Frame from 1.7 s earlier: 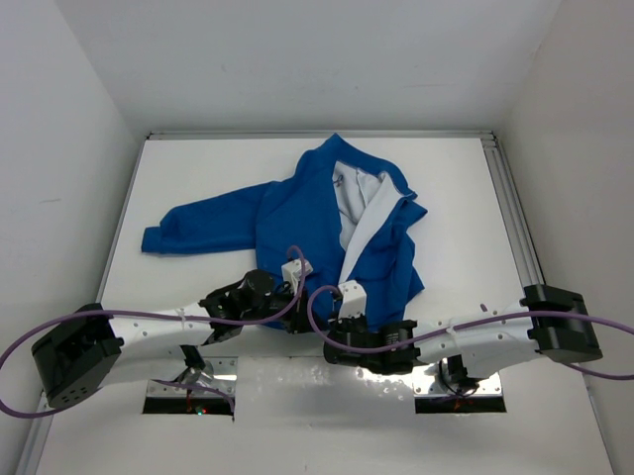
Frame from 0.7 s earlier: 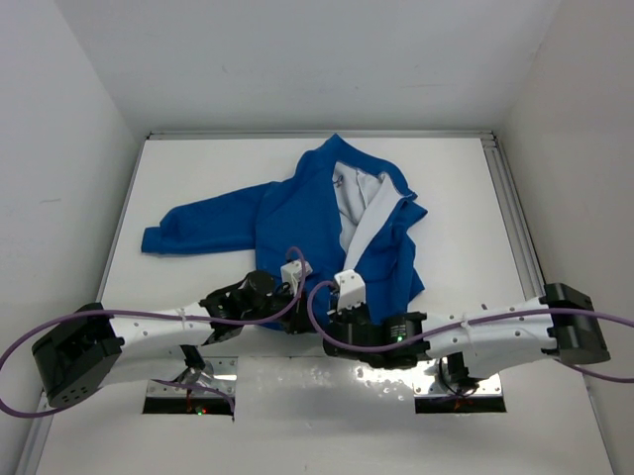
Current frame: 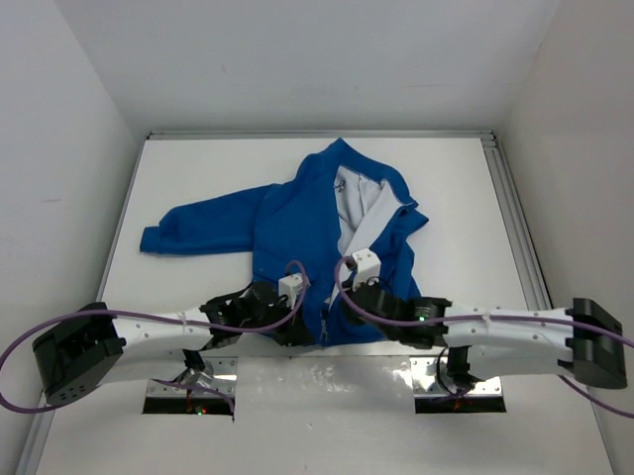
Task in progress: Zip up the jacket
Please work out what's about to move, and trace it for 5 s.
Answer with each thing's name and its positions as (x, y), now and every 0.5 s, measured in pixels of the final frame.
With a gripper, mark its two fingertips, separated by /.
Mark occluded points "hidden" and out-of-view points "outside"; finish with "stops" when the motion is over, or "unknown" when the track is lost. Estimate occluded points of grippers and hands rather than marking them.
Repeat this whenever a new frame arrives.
robot's right gripper: (340, 302)/(346, 299) (336, 335)/(338, 334) (324, 343)/(333, 333) (316, 340)/(324, 330) (315, 334)/(317, 329) (316, 334)/(318, 331) (314, 337)/(318, 331) (315, 337)/(317, 335) (315, 339)/(317, 336) (312, 335)/(314, 334) (310, 337)/(312, 334)

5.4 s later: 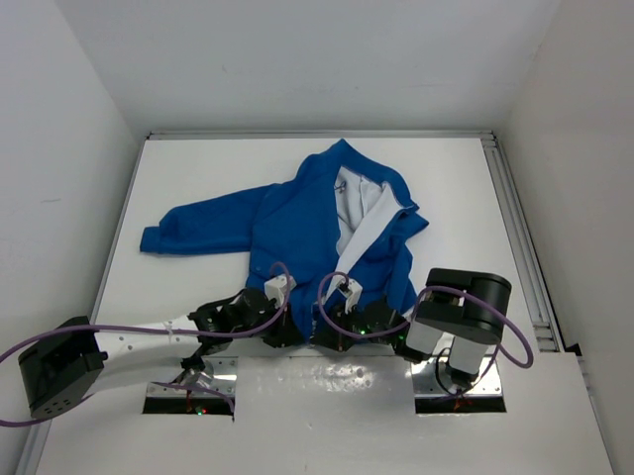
robot's left gripper: (303, 337)/(303, 337) (302, 337)/(309, 340) (300, 330)/(308, 333) (307, 331)/(310, 333) (311, 332)/(311, 332) (308, 338)/(308, 338) (302, 337)/(302, 337) (292, 329)/(298, 331) (266, 309)/(273, 308) (259, 311)/(269, 308) (265, 313)/(275, 311)
robot's right gripper: (314, 338)/(314, 338) (318, 334)/(318, 334) (317, 333)/(317, 333) (317, 334)/(317, 334) (316, 329)/(316, 329) (311, 249)/(311, 249) (317, 270)/(317, 270) (314, 306)/(314, 306) (296, 316)/(296, 316) (293, 329)/(297, 321) (302, 334)/(305, 326)

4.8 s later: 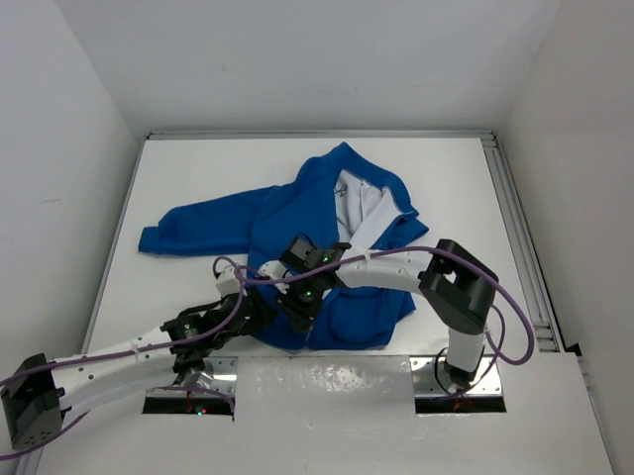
blue zip-up jacket: (310, 249) (310, 249) (310, 249) (310, 249) (310, 248) (310, 247) (310, 247) (311, 246) (313, 244) (312, 251) (308, 263)
robot's left gripper: (263, 313)/(273, 310) (267, 313)/(276, 311) (270, 313)/(277, 312) (283, 310)/(288, 311) (296, 317)/(309, 324) (305, 314)/(317, 321) (311, 316)/(318, 319) (313, 315)/(313, 315) (285, 297)/(285, 297) (234, 279)/(234, 279) (237, 270)/(247, 267)
robot's right gripper: (297, 330)/(300, 322) (307, 336)/(308, 331) (306, 335)/(306, 335) (305, 319)/(305, 319) (316, 292)/(316, 292) (317, 289)/(317, 289) (320, 290)/(320, 290) (327, 275)/(327, 275) (373, 173)/(373, 173) (473, 115)/(473, 115) (415, 174)/(415, 174)

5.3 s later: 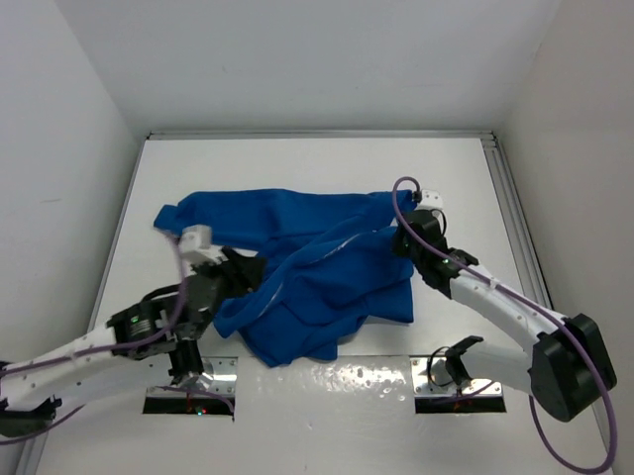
robot's left gripper: (252, 260)/(267, 257) (333, 251)/(351, 255) (342, 237)/(359, 242) (363, 231)/(376, 237) (365, 255)/(372, 259) (373, 256)/(380, 260) (372, 257)/(372, 257) (364, 257)/(364, 257) (363, 266)/(363, 266) stops
robot's right gripper: (394, 236)/(397, 237) (407, 275)/(411, 277) (398, 233)/(398, 233) (404, 268)/(405, 268) (405, 265)/(405, 265) (399, 257)/(399, 257) (399, 253)/(400, 253) (382, 240)/(386, 242) (376, 251)/(385, 254) (371, 260)/(384, 266) (357, 256)/(368, 264)

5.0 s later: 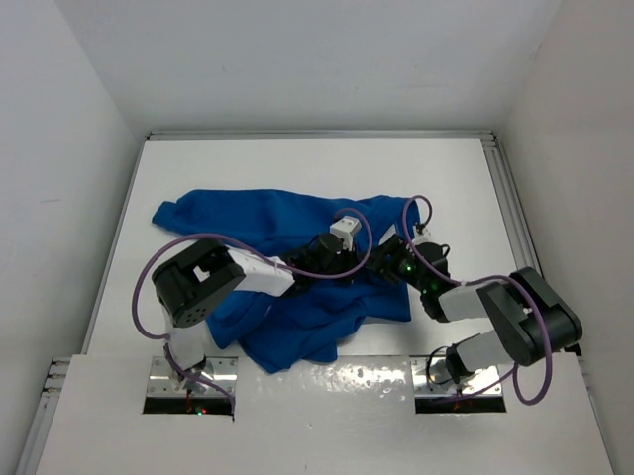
robot's left gripper: (361, 267)/(361, 267) (359, 261)/(359, 261) (360, 262)/(360, 262) (363, 265)/(363, 265) (366, 267)/(366, 267) (368, 265)/(368, 265) (368, 265)/(368, 265) (368, 266)/(368, 266) (368, 265)/(368, 265) (368, 264)/(368, 264) (360, 254)/(360, 254)
robot's right gripper: (357, 256)/(368, 264) (360, 255)/(368, 262) (361, 263)/(369, 268) (370, 272)/(372, 273) (370, 271)/(377, 273) (369, 271)/(378, 273) (371, 270)/(378, 271) (371, 268)/(378, 269) (371, 264)/(377, 264) (375, 260)/(375, 260) (384, 251)/(384, 251)

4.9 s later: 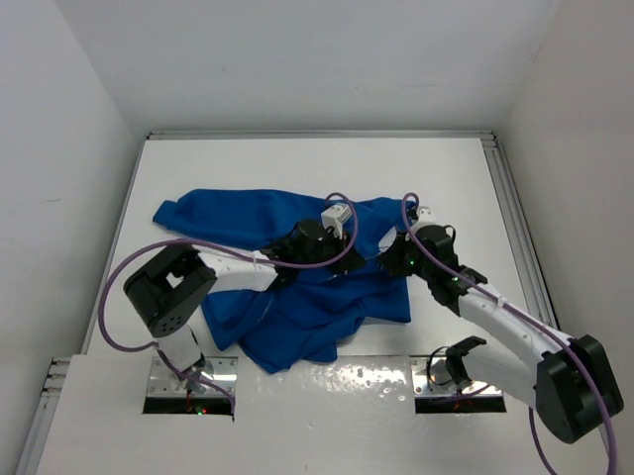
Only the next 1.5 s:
blue zip-up jacket: (299, 269) (298, 269) (306, 265) (314, 260)
robot's left gripper: (363, 259)/(363, 259) (350, 235)/(350, 235) (320, 230)/(339, 234) (289, 201)/(312, 205)
robot's right gripper: (381, 256)/(381, 256) (401, 221)/(401, 221) (414, 184)/(414, 184) (415, 161)/(450, 172)

